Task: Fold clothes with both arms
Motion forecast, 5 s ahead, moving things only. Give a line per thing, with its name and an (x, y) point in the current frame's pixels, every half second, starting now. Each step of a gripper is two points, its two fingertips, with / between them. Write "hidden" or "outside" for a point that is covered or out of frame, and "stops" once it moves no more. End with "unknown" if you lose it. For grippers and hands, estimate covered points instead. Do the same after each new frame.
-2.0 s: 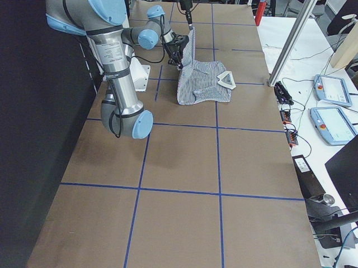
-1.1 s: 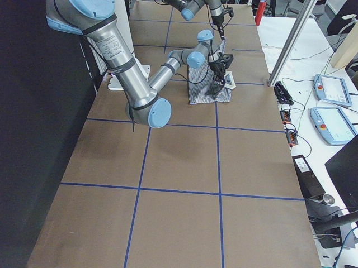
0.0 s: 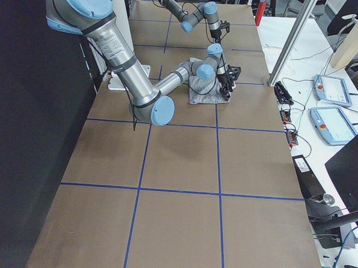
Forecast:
striped shirt with white collar: (210, 82) (210, 82) (210, 82) (210, 82) (210, 82) (210, 82) (210, 82) (213, 75) (218, 67) (221, 65) (224, 64)
robot's left gripper: (220, 51)/(219, 54) (211, 45)/(209, 49) (201, 50)/(200, 54) (193, 58)/(193, 61) (192, 59)/(192, 61) (189, 61)/(190, 63) (189, 62)/(189, 62) (200, 55)/(200, 56) (228, 47)/(228, 48) (243, 45)/(243, 46) (246, 34)/(245, 41)
robot's right gripper: (231, 93)/(229, 97) (231, 90)/(230, 100) (233, 91)/(232, 102) (233, 91)/(233, 102) (233, 91)/(233, 102) (233, 92)/(233, 103) (233, 92)/(232, 103) (233, 92)/(232, 103) (233, 92)/(232, 103) (233, 91)/(232, 102) (235, 80)/(232, 90)

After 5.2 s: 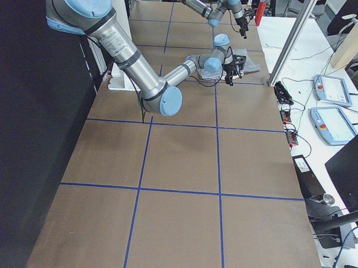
striped shirt with white collar: (225, 64) (225, 64) (225, 64) (225, 64) (225, 64) (224, 64) (222, 68) (214, 79) (211, 84) stops
robot's right gripper: (235, 76)/(232, 85) (230, 69)/(226, 76) (227, 73)/(223, 80) (225, 76)/(222, 81) (226, 76)/(223, 80) (225, 77)/(225, 78) (220, 80)/(220, 80) (203, 93)/(202, 94) (197, 92)/(194, 99) (189, 82)/(187, 91) (190, 71)/(189, 80)

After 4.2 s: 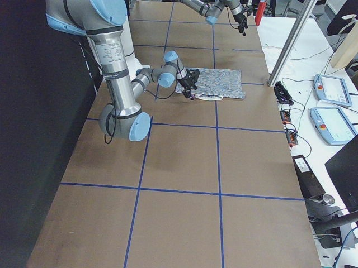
robot's left gripper: (246, 31)/(244, 37) (246, 31)/(243, 37) (242, 32)/(239, 38) (237, 32)/(233, 37) stops
robot's right gripper: (196, 90)/(193, 99) (188, 76)/(187, 85) (191, 70)/(190, 79) (192, 69)/(194, 77) (185, 76)/(191, 80) (179, 83)/(186, 86) (176, 86)/(182, 88) (177, 88)/(181, 89) stops

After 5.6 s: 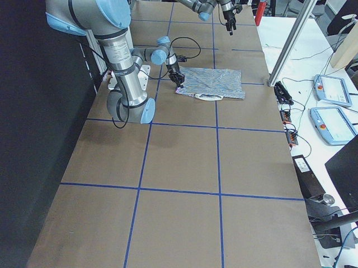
robot's right gripper: (179, 88)/(182, 88) (180, 88)/(181, 88) (180, 89)/(180, 89) (176, 97)/(176, 97) (171, 94)/(173, 97) (181, 86)/(185, 91) (193, 87)/(199, 91) (192, 92)/(198, 96) (191, 95)/(197, 99) (193, 99)/(199, 103) (195, 104)/(202, 107)

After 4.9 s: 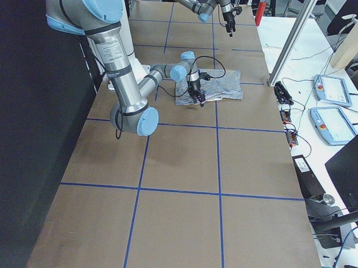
robot's right gripper: (196, 103)/(202, 106) (196, 101)/(202, 105) (202, 91)/(208, 94) (202, 92)/(208, 96) (201, 95)/(207, 98) (204, 98)/(209, 101) (205, 107)/(212, 110) (205, 104)/(211, 109) (212, 94)/(216, 102) (222, 96)/(227, 102) (220, 98)/(224, 102)

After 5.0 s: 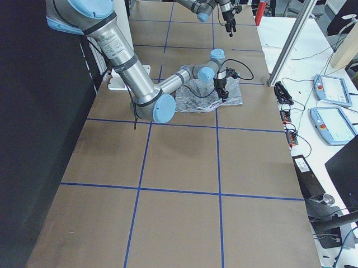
robot's left gripper: (234, 34)/(231, 38) (234, 34)/(231, 38) (234, 34)/(231, 38) (234, 34)/(231, 38) (234, 34)/(230, 39) (234, 35)/(230, 39) (230, 37)/(227, 40) (212, 47)/(211, 48) (193, 62)/(195, 63) (184, 70)/(186, 70) (182, 71)/(183, 72)
robot's right gripper: (220, 98)/(224, 102) (219, 99)/(222, 101) (220, 101)/(220, 101) (222, 106)/(222, 106) (222, 111)/(222, 111) (222, 107)/(227, 111) (220, 92)/(224, 102) (204, 83)/(202, 95) (199, 82)/(194, 95) stops

